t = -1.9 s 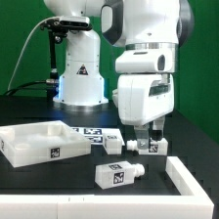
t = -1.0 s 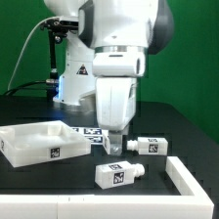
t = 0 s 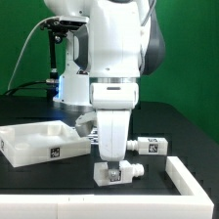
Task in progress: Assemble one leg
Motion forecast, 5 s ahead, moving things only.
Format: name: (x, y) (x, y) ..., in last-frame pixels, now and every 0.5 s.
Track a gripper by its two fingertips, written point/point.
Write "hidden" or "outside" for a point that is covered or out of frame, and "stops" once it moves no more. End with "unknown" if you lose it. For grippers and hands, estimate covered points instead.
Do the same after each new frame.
white table leg with tags: (117, 173) (117, 159) (117, 146) (114, 130) (120, 119) (127, 116) (143, 123) (147, 126) (145, 133) stops
gripper: (113, 176)/(114, 165) (116, 176)/(116, 169) (116, 159)/(115, 154) (113, 132)/(112, 128) (117, 127)/(116, 124) (130, 119)/(127, 117) (147, 125)/(144, 123) (150, 131)/(147, 128) (148, 138)/(146, 134) (141, 120)/(136, 114) (109, 115)/(108, 109)

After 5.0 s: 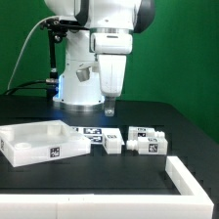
white square tabletop: (40, 142) (40, 142) (40, 142) (40, 142) (40, 142) (40, 142) (40, 142) (40, 142) (39, 141) (38, 141) (55, 140)
gripper: (109, 115)/(108, 109) (103, 116)/(103, 110) (50, 115)/(52, 108) (50, 116)/(45, 109) (34, 118)/(48, 112) (21, 118)/(46, 113) outside/(27, 126) outside/(26, 138) outside/(15, 145) outside/(4, 148) (2, 142)/(4, 141)

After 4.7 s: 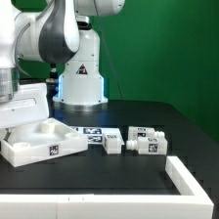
white square tabletop: (37, 141) (67, 140) (97, 139) (124, 141) (137, 155) (143, 165) (138, 171) (134, 177) (134, 179) stops
gripper: outside/(1, 149) (5, 126)/(7, 126) (55, 126)/(57, 126) (74, 138)/(76, 138) (85, 160)/(88, 160) (94, 165)/(97, 164) (83, 173)/(85, 173) (83, 180)/(86, 180) (83, 182)/(85, 182) (69, 171)/(102, 172) (71, 146)/(107, 146)

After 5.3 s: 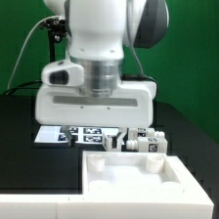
white table leg with tags: (112, 143) (112, 143) (112, 143) (112, 143) (112, 143) (112, 143) (112, 143) (112, 143) (111, 143) (116, 132) (129, 116)
gripper: (78, 145)/(113, 146) (91, 124)/(123, 125) (100, 123)/(130, 125) (101, 124)/(130, 124) (104, 128)/(133, 127) (100, 133)/(129, 132) (100, 134)/(128, 133) (96, 138)/(125, 137) (104, 138)/(117, 137) (110, 122)/(123, 122) (120, 113)/(134, 112)

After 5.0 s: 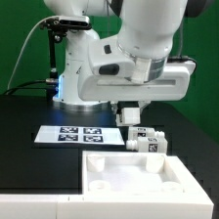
white table leg with tags: (129, 116) (140, 97) (147, 99) (152, 104) (155, 112) (166, 129) (165, 143) (173, 154) (180, 157) stops
gripper: (120, 113)/(134, 112) (128, 95)/(144, 95) (134, 90)/(150, 89) (149, 100)/(166, 100) (144, 109)/(161, 109) (158, 131)/(175, 131) (150, 139)/(167, 139) (161, 150)/(178, 149) (167, 153)/(184, 152) (167, 153)/(184, 152) (164, 152)/(181, 151)

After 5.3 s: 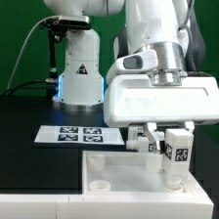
white table leg with tags: (177, 157) (177, 163) (177, 163) (178, 162) (178, 162) (177, 162) (174, 161) (174, 162) (176, 163) stops
gripper: (165, 152)/(181, 152) (164, 159)/(180, 158) (161, 160)/(183, 158) (158, 149)/(195, 146) (168, 153)/(207, 147) (163, 155)/(195, 151) (162, 155)/(182, 155) (164, 153)/(180, 156) (167, 154)/(181, 159) (166, 152)/(207, 154) (157, 157)/(200, 153)

